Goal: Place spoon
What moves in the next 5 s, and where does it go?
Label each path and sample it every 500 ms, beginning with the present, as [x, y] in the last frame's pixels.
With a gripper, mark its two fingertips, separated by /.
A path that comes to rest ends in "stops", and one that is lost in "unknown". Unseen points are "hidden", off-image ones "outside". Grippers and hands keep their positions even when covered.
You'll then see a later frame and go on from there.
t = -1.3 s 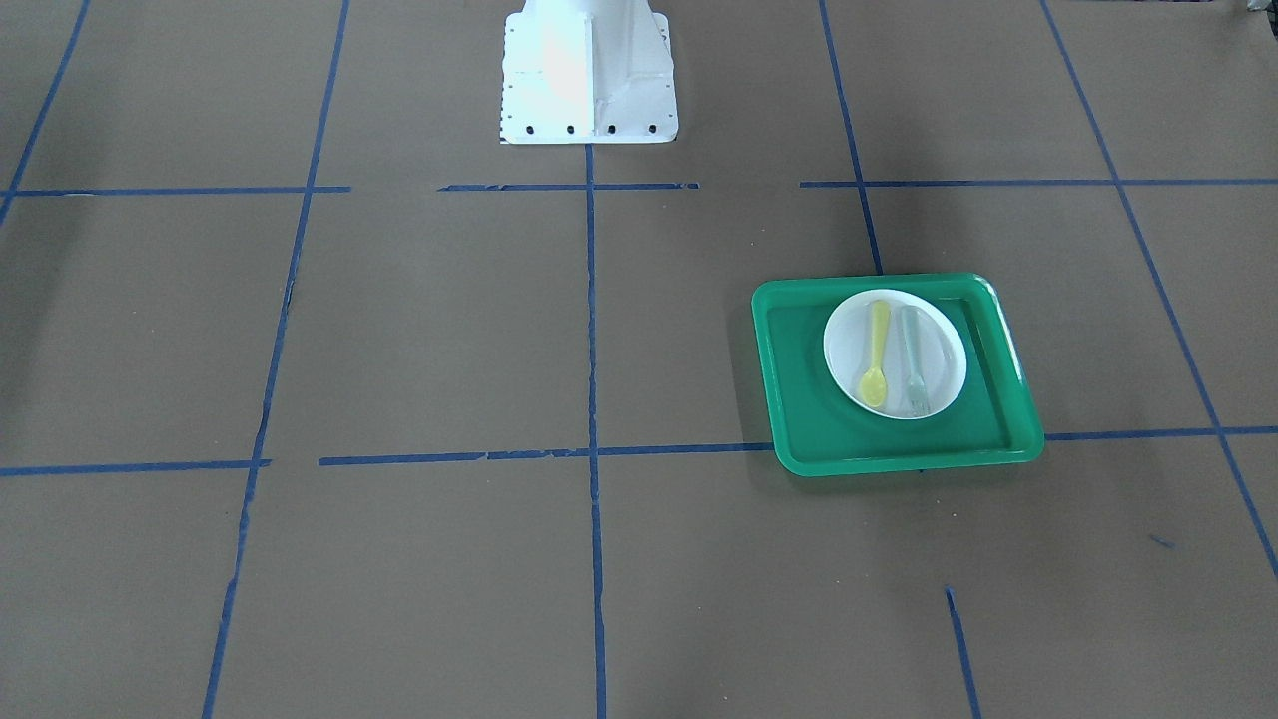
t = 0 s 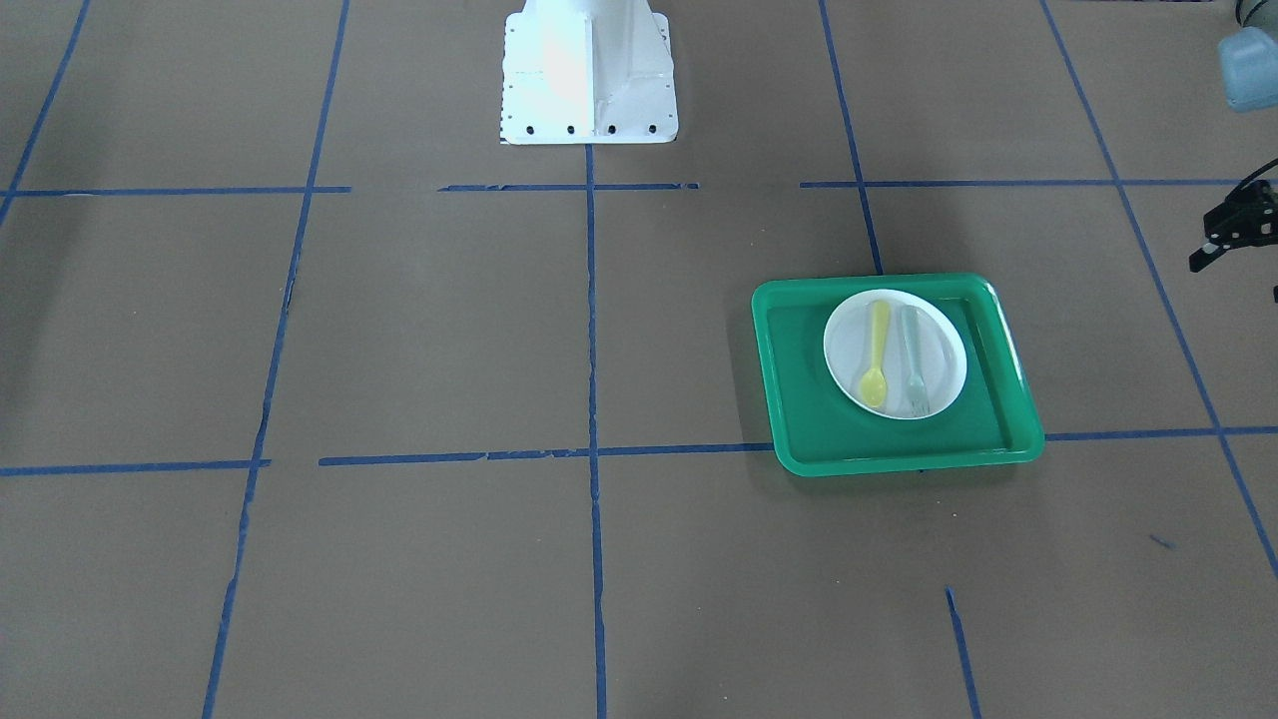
robot's left gripper: outside/[1203, 269] [1109, 354]/[1030, 327] [961, 372]/[888, 353] [926, 381]/[863, 363] [906, 383]/[864, 370] [902, 381]/[864, 369] [896, 377]/[862, 368] [891, 375]/[864, 368] [890, 374]/[864, 367] [882, 372]/[869, 369] [888, 372]/[877, 369]

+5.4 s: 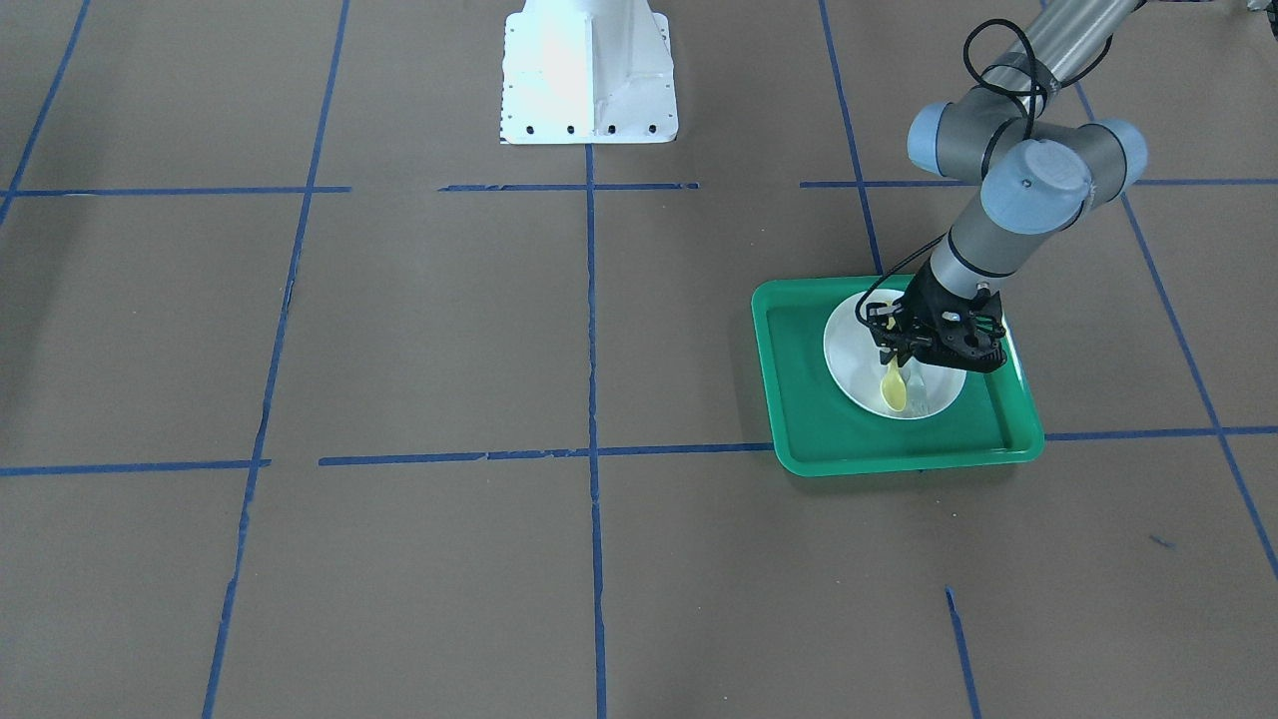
yellow plastic spoon: [893, 357] [857, 363] [822, 369] [803, 372] stops
robot's left gripper: [895, 372]/[884, 371] [845, 381]/[833, 381] [812, 385]/[801, 385] [811, 382]/[788, 382] [831, 372]/[793, 371] [954, 344]/[878, 342] [1217, 325]/[1125, 314] outside outside outside outside

